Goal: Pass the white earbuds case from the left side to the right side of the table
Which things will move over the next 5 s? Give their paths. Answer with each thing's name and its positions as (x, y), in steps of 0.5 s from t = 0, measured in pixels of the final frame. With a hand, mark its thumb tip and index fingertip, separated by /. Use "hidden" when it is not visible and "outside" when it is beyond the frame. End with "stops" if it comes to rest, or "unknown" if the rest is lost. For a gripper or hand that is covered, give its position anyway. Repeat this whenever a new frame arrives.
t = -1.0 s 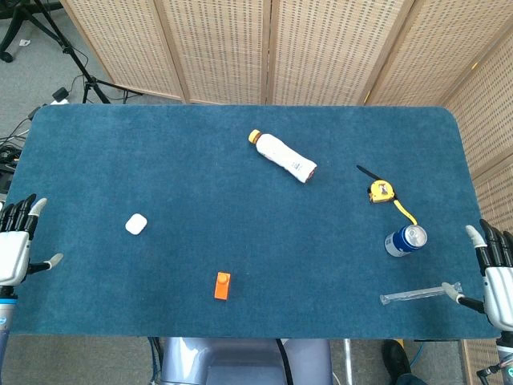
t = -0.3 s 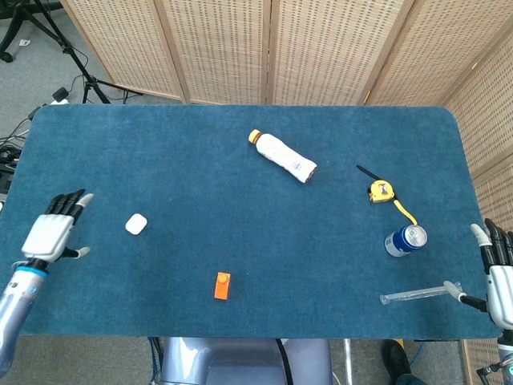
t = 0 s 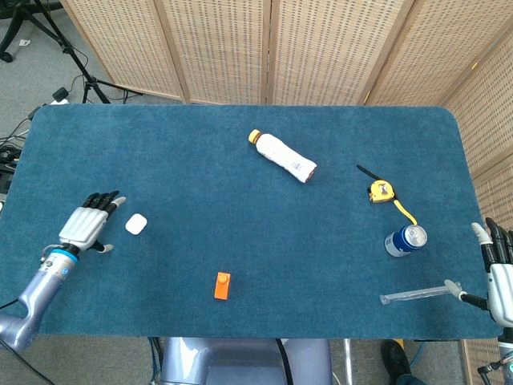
white earbuds case: (136, 224) (136, 224) (136, 224) (146, 221) (197, 222) (265, 231) (277, 240) stops
left robot hand: (111, 246)/(125, 198) (126, 236)/(136, 206) (133, 236)/(143, 212) (145, 232)/(153, 209) (195, 234)/(204, 211) (263, 242)/(273, 220) (230, 230)/(242, 179) (107, 208)/(99, 149) (71, 226)/(50, 166) (57, 231)/(32, 171) (54, 229)/(26, 169)
right robot hand: (446, 281)/(473, 224) (446, 281)/(474, 224) (446, 280)/(475, 223) (448, 279)/(478, 222) (451, 278)/(482, 221) (455, 275)/(489, 219) (447, 274)/(476, 217) (417, 266)/(428, 208) (353, 261)/(348, 215) (296, 258)/(290, 221) (276, 255)/(272, 223)

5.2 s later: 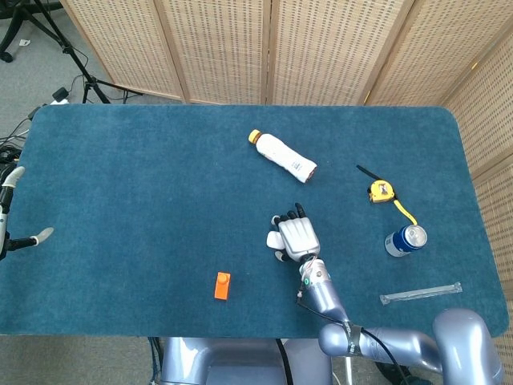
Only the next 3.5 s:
white earbuds case: (277, 240) (277, 240) (275, 234) (300, 234) (346, 237) (361, 243) (359, 245) (356, 244)
left robot hand: (52, 229)/(23, 168) (54, 229)/(26, 168) (55, 230)/(27, 169) (59, 233)/(35, 172) (66, 235)/(45, 175) stops
right robot hand: (277, 253)/(273, 223) (280, 251)/(278, 228) (280, 244)/(276, 223) (307, 244)/(299, 223) (354, 246)/(342, 225) (369, 251)/(354, 232) (367, 253)/(348, 229) (363, 253)/(341, 222)

